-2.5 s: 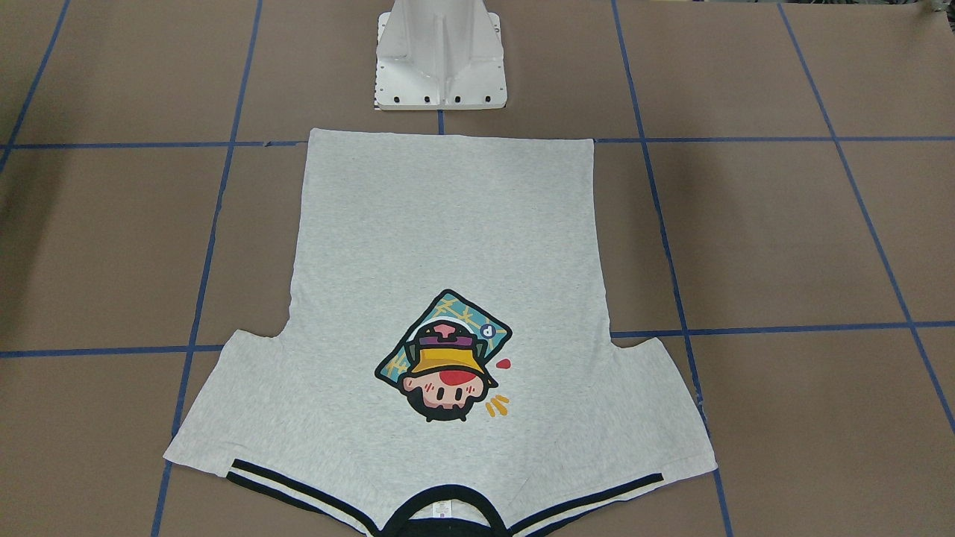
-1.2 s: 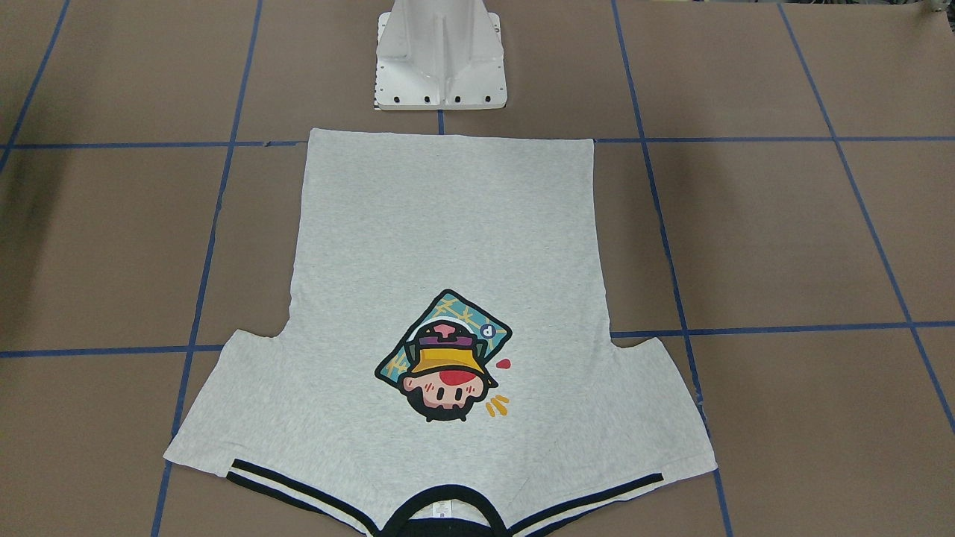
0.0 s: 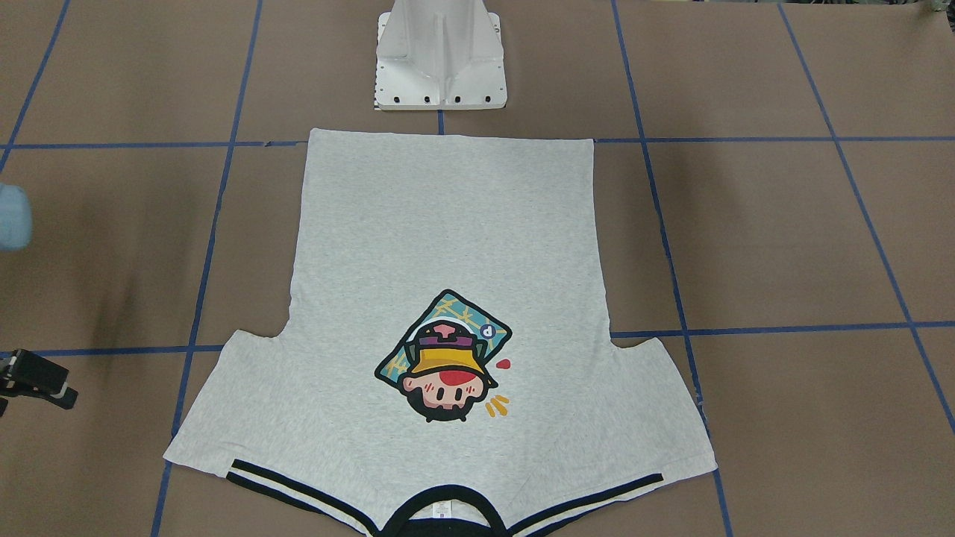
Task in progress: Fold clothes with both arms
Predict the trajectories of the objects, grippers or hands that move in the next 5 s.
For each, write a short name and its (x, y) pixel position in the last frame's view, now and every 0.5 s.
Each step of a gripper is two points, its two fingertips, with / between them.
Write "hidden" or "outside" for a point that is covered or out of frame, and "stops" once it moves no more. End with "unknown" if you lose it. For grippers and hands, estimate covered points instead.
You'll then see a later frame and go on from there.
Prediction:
grey printed T-shirt: (445, 349) (445, 349) (445, 349) (445, 349) (445, 349) (445, 349) (449, 348) (454, 346) (460, 345) stops
robot's right gripper: (75, 403)/(11, 411) (161, 447)/(104, 446) (183, 481)/(127, 474) (191, 477)/(140, 470) (188, 462)/(147, 457) (188, 457)/(150, 452) (181, 451)/(180, 451) (232, 441)/(232, 441) (313, 438)/(313, 438) (311, 459)/(311, 459) (316, 471)/(296, 467)

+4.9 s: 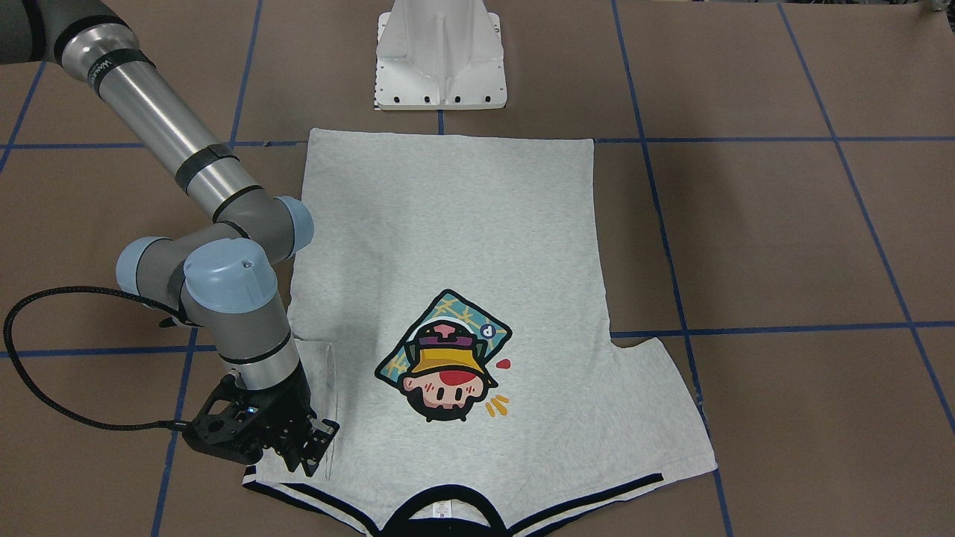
robot's left gripper: outside outside/(954, 225) (949, 303)/(890, 287) (843, 322)/(791, 303) (810, 339)/(759, 325) (788, 394)/(736, 389) (741, 429)/(691, 424) (725, 452)/(683, 448) (720, 461)/(690, 459) (713, 462)/(697, 461) (699, 469)/(698, 469)
robot's right gripper: (312, 471)/(299, 467) (338, 456)/(285, 449) (313, 413)/(258, 412) (275, 388)/(223, 390) (249, 373)/(198, 377) (227, 355)/(178, 360) (217, 346)/(168, 351) stops

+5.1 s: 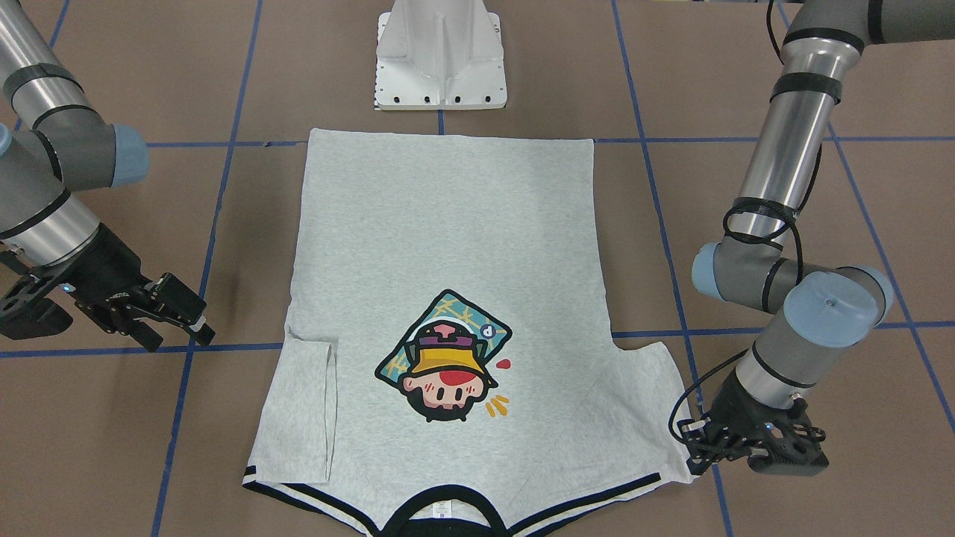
robot's left gripper: (692, 470)/(691, 470) (624, 458)/(623, 458) (588, 463)/(587, 463) (583, 469)/(582, 469) (574, 452)/(544, 452) (562, 375)/(526, 371) (571, 298)/(535, 293) (575, 289)/(537, 284) stops
robot's right gripper: (210, 342)/(162, 347) (209, 340)/(161, 345) (211, 340)/(162, 346) (215, 341)/(166, 347) (238, 345)/(187, 348) (316, 260)/(263, 254) (349, 193)/(305, 180) (353, 154)/(316, 134) (342, 149)/(312, 131) (333, 153)/(307, 136) (329, 153)/(306, 136)

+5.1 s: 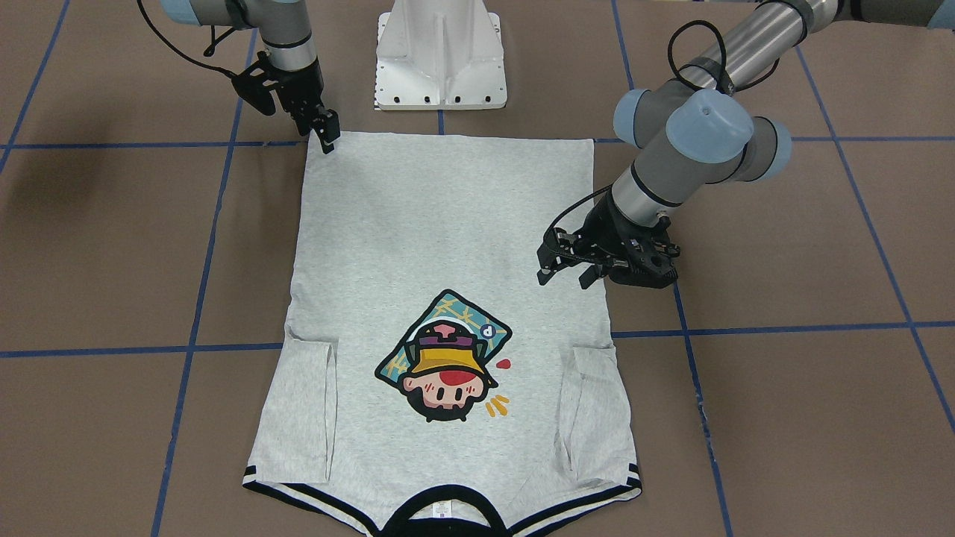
robot's left gripper: (579, 287)/(541, 282) (579, 287)/(541, 283) (579, 287)/(540, 282) (597, 272)/(559, 267) (638, 216)/(594, 213) (621, 164)/(582, 166) (607, 144)/(572, 152) (603, 144)/(570, 154) (598, 142)/(569, 151) (588, 142)/(572, 147) (579, 143)/(578, 143)
robot's right gripper: (329, 153)/(306, 136) (329, 149)/(308, 133) (321, 143)/(317, 139) (324, 135)/(322, 134) (320, 131)/(319, 130) stops

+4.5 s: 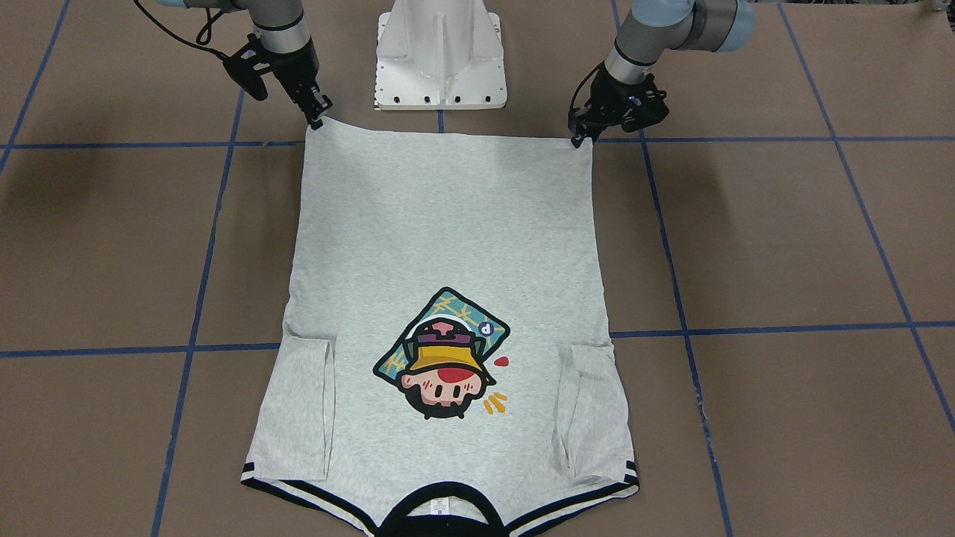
grey printed T-shirt: (446, 334) (447, 326) (447, 317) (448, 306) (451, 304) (453, 322) (453, 345) (454, 363) (456, 367) stops
robot's left gripper: (588, 142)/(572, 147) (579, 143)/(578, 143) (569, 114)/(568, 114) (561, 76)/(560, 76) (570, 87)/(569, 87) (578, 155)/(577, 155) (606, 258)/(605, 258) (648, 335)/(647, 336) (654, 366)/(652, 366) (656, 389)/(654, 389) (654, 395)/(652, 396)
robot's right gripper: (317, 128)/(316, 127) (317, 128)/(316, 127) (316, 125)/(315, 124) (304, 107)/(303, 106) (309, 133)/(308, 132) (311, 222)/(310, 221) (277, 317)/(275, 316) (259, 395)/(257, 394) (265, 432)/(263, 430) stops

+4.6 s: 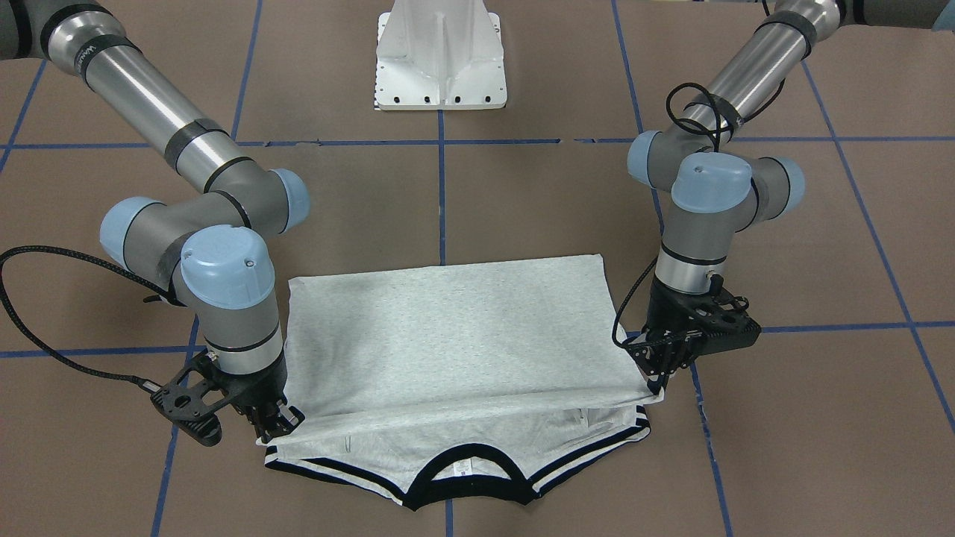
grey printed T-shirt: (457, 370) (457, 370) (457, 370) (457, 370) (457, 370) (457, 370) (457, 370) (456, 369) (429, 329) (401, 289) (392, 260)
robot's left gripper: (656, 392)/(655, 392) (654, 396)/(649, 397) (669, 403)/(652, 406) (674, 407)/(657, 410) (674, 407)/(657, 410) (672, 406)/(655, 409) (671, 406)/(654, 409) (673, 407)/(656, 410) (665, 400)/(648, 403) (635, 351)/(617, 352) (599, 269)/(581, 268)
robot's right gripper: (270, 437)/(268, 436) (273, 434)/(270, 432) (287, 421)/(271, 412) (312, 341)/(282, 324) (312, 310)/(278, 284) (309, 307)/(276, 280) (309, 301)/(285, 282) (300, 287)/(299, 286) (291, 255)/(290, 254) (291, 148)/(291, 147) (305, 74)/(304, 73)

